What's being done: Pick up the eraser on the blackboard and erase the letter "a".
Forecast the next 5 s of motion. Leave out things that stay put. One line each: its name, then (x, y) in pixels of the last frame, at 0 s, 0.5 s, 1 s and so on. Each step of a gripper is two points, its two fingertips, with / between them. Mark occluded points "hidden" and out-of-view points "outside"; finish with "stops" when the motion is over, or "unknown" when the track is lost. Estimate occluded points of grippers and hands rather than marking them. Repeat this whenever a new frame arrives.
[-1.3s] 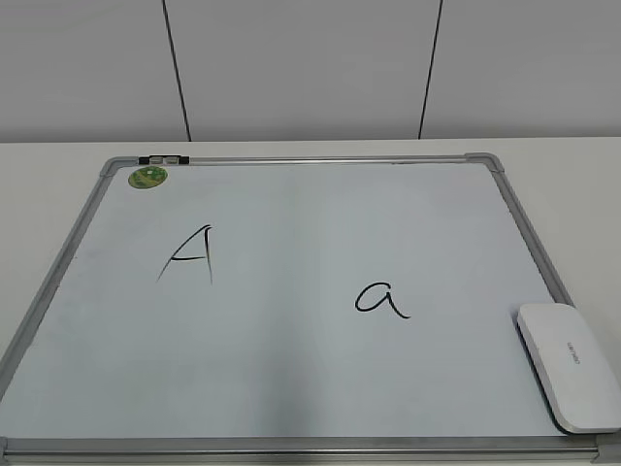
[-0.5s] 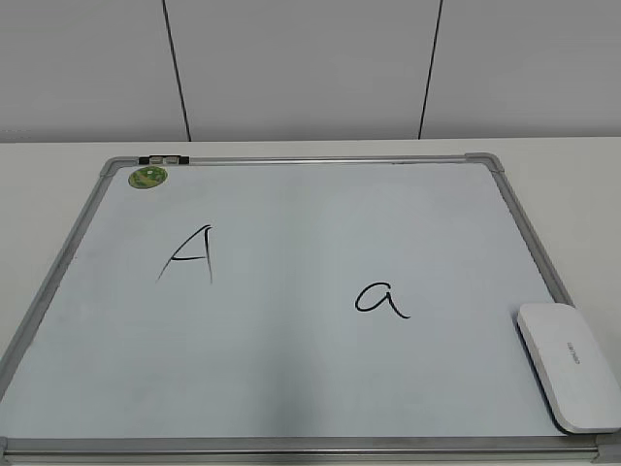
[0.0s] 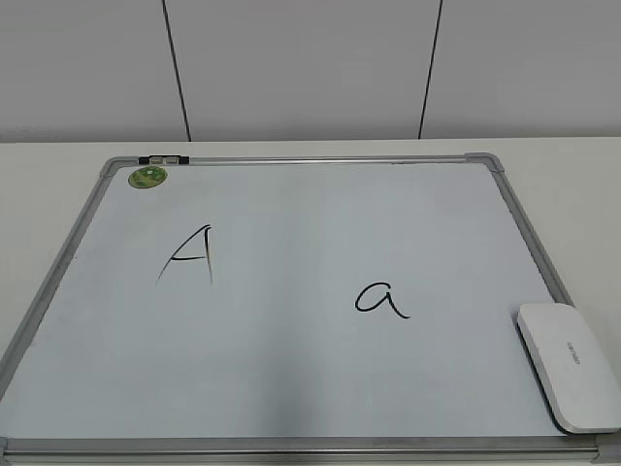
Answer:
robot's left gripper: outside outside outside outside outside/(44, 207) (24, 229)/(70, 229) (50, 236)/(83, 232) (58, 233)/(80, 230) (64, 247)/(86, 243) (73, 247)/(85, 245) (79, 246)/(82, 245)

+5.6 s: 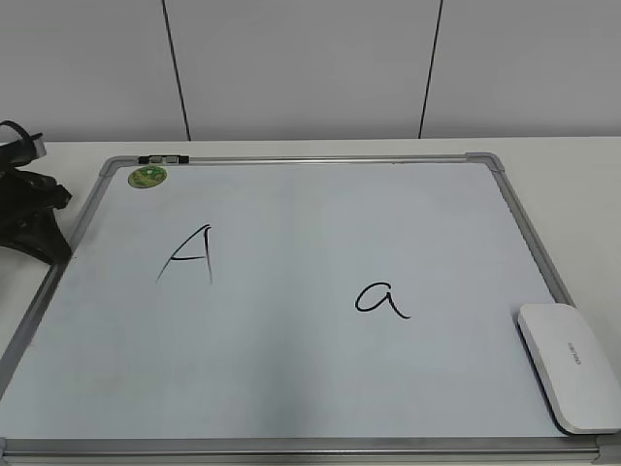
white board eraser: (571, 367) (571, 367) (571, 367) (571, 367) (571, 367) (571, 367) (571, 366) (574, 362) (540, 340) (487, 306) (437, 276)
robot's right gripper: outside outside outside (575, 363)/outside (551, 357)/(616, 350) (542, 371)/(606, 366) (537, 382)/(594, 379) (539, 382)/(592, 378) (542, 329)/(596, 326) (515, 284)/(567, 282) (402, 284)/(445, 273)

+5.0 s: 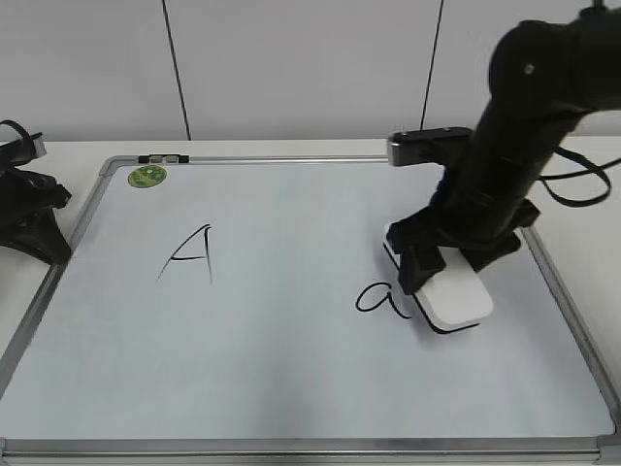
white board eraser: (438, 276) (425, 284) (409, 289) (384, 301) (356, 317) (374, 302) (394, 287) (406, 283) (398, 290) (373, 273) (446, 231)
robot's right gripper: (407, 287)/(450, 276) (393, 290)/(430, 273) (387, 301)/(421, 282) (370, 304)/(406, 289) (330, 330)/(365, 305) (345, 320)/(376, 292) (377, 302)/(409, 278) (402, 290)/(436, 270) (375, 304)/(408, 282) (346, 307)/(378, 281) (419, 244)/(457, 225)

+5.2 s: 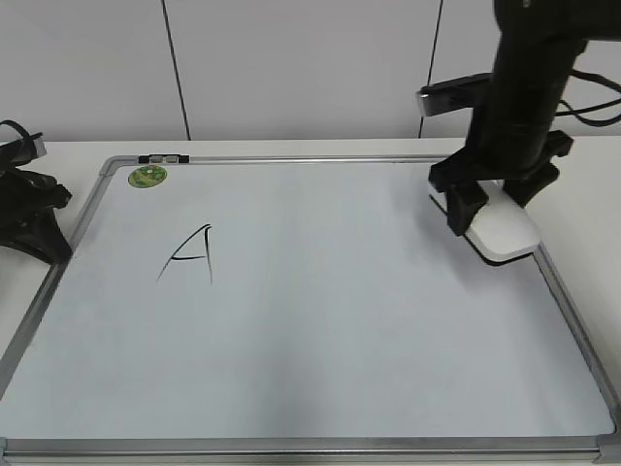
white board eraser: (484, 217) (496, 229) (507, 240) (516, 249) stops
robot's left gripper: (79, 245)/(82, 245) (79, 245)/(82, 245) (79, 245)/(82, 245) (79, 245)/(82, 245) (79, 245)/(83, 245) (65, 229)/(97, 221) (24, 118)/(62, 109) outside outside outside outside
robot's right gripper: (460, 228)/(501, 215) (513, 240)/(558, 236) (497, 241)/(541, 239) (490, 254)/(533, 253) (489, 225)/(542, 225) (496, 184)/(546, 182) (526, 90)/(582, 89) outside outside stops

